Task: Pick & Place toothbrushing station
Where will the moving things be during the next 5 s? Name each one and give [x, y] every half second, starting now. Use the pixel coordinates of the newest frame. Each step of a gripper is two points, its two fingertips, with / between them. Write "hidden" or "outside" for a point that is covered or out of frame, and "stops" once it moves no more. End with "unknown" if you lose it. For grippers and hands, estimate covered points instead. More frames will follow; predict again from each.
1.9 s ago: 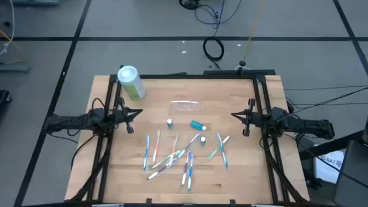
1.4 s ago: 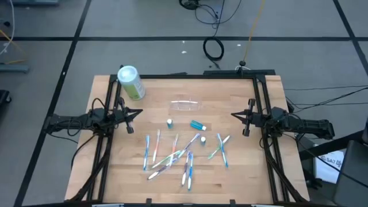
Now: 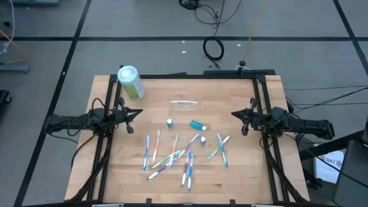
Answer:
robot's left gripper: [143, 110]/[143, 111] [143, 110]/[143, 111] [137, 102]/[137, 103] [141, 104]/[141, 105] [143, 104]/[143, 105] stops
robot's right gripper: [230, 116]/[230, 116] [230, 116]/[230, 116] [236, 102]/[236, 102] [229, 102]/[229, 102] [225, 114]/[225, 114] [226, 131]/[226, 131] [228, 139]/[228, 139] [225, 141]/[226, 141] [223, 143]/[224, 140] [222, 142]/[224, 138] [221, 141]/[222, 137]

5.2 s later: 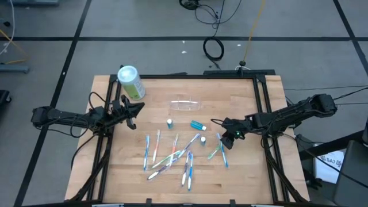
blue and white toothbrush: [223, 151] [223, 151] [223, 150] [228, 145] [222, 141] [218, 128] [214, 115] [210, 106] [205, 100] [197, 95] [192, 94]
robot's left gripper: [145, 104]/[145, 104] [145, 104]/[145, 104] [145, 104]/[145, 104] [145, 104]/[145, 104] [145, 104]/[145, 104] [145, 104]/[145, 104] [145, 104]/[145, 104] [148, 102]/[148, 103] [165, 99]/[165, 100] [179, 98]/[179, 99] [186, 97]/[187, 100]
robot's right gripper: [220, 140]/[222, 137] [219, 142]/[221, 138] [218, 142]/[220, 140] [219, 140]/[219, 140] [214, 136]/[214, 136] [212, 123]/[212, 123] [211, 109]/[211, 108] [209, 101]/[209, 101] [205, 95]/[205, 95] [196, 89]/[196, 89] [192, 87]/[192, 86]

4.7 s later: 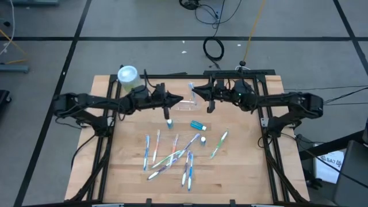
blue and white toothbrush: [193, 94] [192, 93] [192, 93] [191, 92] [191, 92] [191, 92] [191, 92] [191, 90] [190, 89] [184, 84] [180, 86]
robot's left gripper: [183, 98]/[184, 98] [186, 96]/[187, 100] [185, 91]/[187, 98] [185, 90]/[187, 96] [197, 91]/[198, 98] [197, 92]/[199, 98] [198, 94]/[198, 95] [198, 95]/[198, 95] [196, 92]/[196, 92] [188, 85]/[188, 86] [185, 85]/[185, 85]
robot's right gripper: [193, 88]/[193, 88] [192, 87]/[192, 86] [192, 87]/[192, 86] [192, 86]/[192, 86] [192, 86]/[192, 86] [192, 87]/[192, 86] [192, 87]/[192, 86] [192, 86]/[192, 84] [194, 87]/[195, 82] [198, 91]/[199, 86] [197, 94]/[198, 89]

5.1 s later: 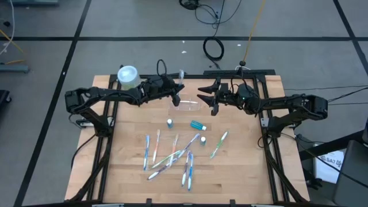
blue and white toothbrush: [179, 86] [176, 87] [173, 89] [172, 90] [172, 90] [172, 90] [171, 92] [168, 95] stops
robot's left gripper: [184, 85]/[184, 86] [180, 86]/[180, 87] [176, 88]/[177, 88] [177, 89]/[177, 89] [176, 89]/[177, 90] [176, 88]/[177, 89] [176, 88]/[177, 89] [173, 85]/[177, 89] [170, 79]/[174, 82] [167, 76]/[171, 80] [173, 96]/[176, 102]

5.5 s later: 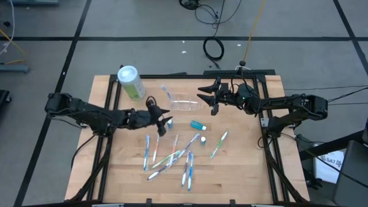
small teal bottle with white cap: [170, 124] [170, 124] [170, 124] [170, 124] [171, 124] [171, 124] [172, 119] [175, 108] [177, 99] [179, 98] [180, 96]
robot's left gripper: [170, 111]/[173, 117] [168, 118]/[171, 124] [168, 118]/[172, 123] [171, 121]/[174, 126] [172, 120]/[175, 125] [173, 121]/[175, 123] [176, 118]/[177, 121] [178, 104]/[180, 106] [179, 96]/[181, 99] [181, 94]/[183, 97] [185, 94]/[187, 96]

